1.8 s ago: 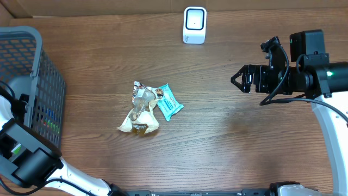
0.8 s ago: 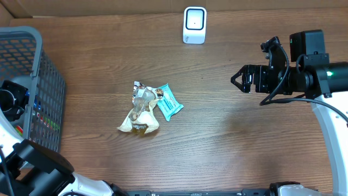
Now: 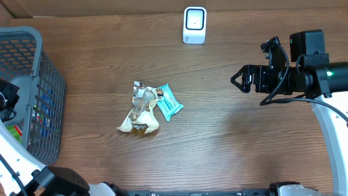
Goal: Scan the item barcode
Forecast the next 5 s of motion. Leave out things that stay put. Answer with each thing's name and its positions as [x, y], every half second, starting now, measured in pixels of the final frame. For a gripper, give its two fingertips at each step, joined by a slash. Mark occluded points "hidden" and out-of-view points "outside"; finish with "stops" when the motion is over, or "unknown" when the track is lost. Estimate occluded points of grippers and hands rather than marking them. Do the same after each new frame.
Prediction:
blue cookie packet: [45, 113] [45, 113] [45, 113] [45, 113] [45, 113] [45, 113] [45, 113] [45, 113] [45, 113] [42, 109] [35, 82]
robot's left gripper: [14, 97]/[14, 97] [14, 97]/[15, 97] [15, 98]/[15, 97] [15, 98]/[15, 97] [14, 97]/[14, 97] [2, 105]/[9, 91] [15, 116]/[29, 94] [35, 116]/[48, 99] [47, 111]/[52, 106] [43, 105]/[43, 105] outside

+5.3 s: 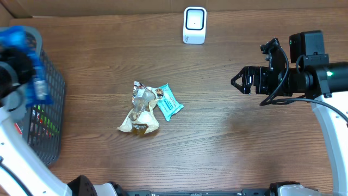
blue cookie packet: [30, 65] [118, 85] [169, 109] [187, 117] stops
green snack bag: [29, 131] [29, 131] [29, 131] [29, 131] [29, 131] [29, 131] [29, 131] [30, 131] [31, 131] [32, 123] [32, 91]
robot's left gripper: [31, 62]/[31, 62] [138, 86]/[139, 86] [166, 95]/[172, 96] [143, 81]/[156, 81] [22, 92]/[49, 70] outside [7, 136]/[15, 109] [28, 145]/[33, 121] [34, 139]/[36, 124] [41, 119]/[41, 119] outside

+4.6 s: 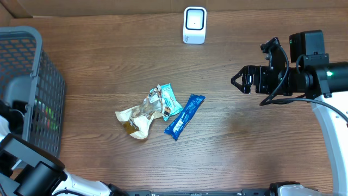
blue cookie packet: [185, 117] [185, 117] [185, 117] [186, 117] [186, 117] [186, 118] [186, 118] [186, 118] [186, 118] [191, 118] [199, 117]
green snack bag: [33, 121] [32, 83] [100, 79] [160, 103] [168, 112] [166, 111] [165, 111] [165, 111] [165, 111] [165, 112] [166, 114]
beige and brown pouch: [143, 113] [143, 113] [143, 113] [138, 118] [132, 123] [127, 125] [126, 126] [126, 126] [126, 126] [121, 127] [115, 129]
robot's left gripper: [38, 111]/[38, 111] outside [115, 75]/[115, 75] [169, 106]/[169, 106] [158, 114]/[174, 114] [138, 69]/[157, 69] [117, 64]/[140, 61] [115, 65]/[146, 61] [97, 65]/[130, 62] [88, 65]/[122, 61] [88, 65]/[121, 61]
robot's right gripper: [232, 82]/[256, 83] [232, 82]/[256, 84] [232, 82]/[256, 83] [232, 82]/[256, 83] [232, 81]/[255, 83] [230, 76]/[249, 82] [200, 87]/[220, 92] [194, 90]/[212, 93] [193, 95]/[211, 99] [192, 103]/[198, 104] [216, 100]/[217, 101]

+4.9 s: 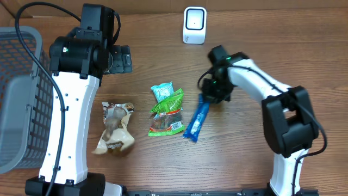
blue cookie packet: [198, 118] [205, 115] [212, 112] [219, 109] [215, 115] [217, 119] [218, 120] [217, 119] [216, 117] stops
robot's right gripper: [208, 102]/[209, 103] [229, 93]/[247, 100] [228, 103]/[241, 106] [223, 74]/[238, 77] [219, 97]/[233, 100] [233, 115]/[249, 119] [218, 101]/[237, 95] [217, 121]/[229, 113] [220, 111]/[223, 110] [208, 110]/[226, 111] [205, 125]/[222, 115]

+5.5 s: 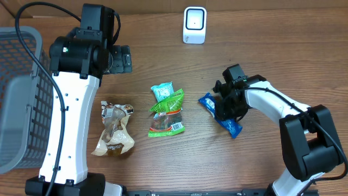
blue cookie packet: [220, 115] [224, 108] [224, 108] [223, 108] [222, 107] [222, 107] [235, 106] [238, 106] [239, 107] stops
robot's right gripper: [217, 118]/[224, 116] [220, 108]/[228, 110] [219, 101]/[235, 104] [228, 110]/[239, 113] [220, 120]/[226, 122] [223, 121]/[224, 121] [244, 117]/[245, 117] [231, 119]/[244, 116] [236, 104]/[253, 106] [235, 118]/[244, 120] [238, 121]/[238, 121]

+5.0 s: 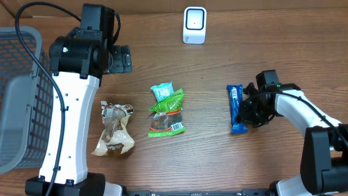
blue cookie packet: [237, 109] [214, 82] [203, 67] [211, 47] [219, 43] [222, 58] [222, 68] [221, 76] [221, 82] [221, 84] [219, 88]
robot's right gripper: [238, 121]/[238, 121] [220, 97]/[221, 97] [212, 84]/[213, 84] [219, 62]/[220, 62] [230, 57]/[231, 57] [233, 78]/[233, 78] [227, 94]/[234, 90] [215, 108]/[226, 100] [234, 63]/[235, 62] [219, 76]/[219, 76] [206, 91]/[206, 91]

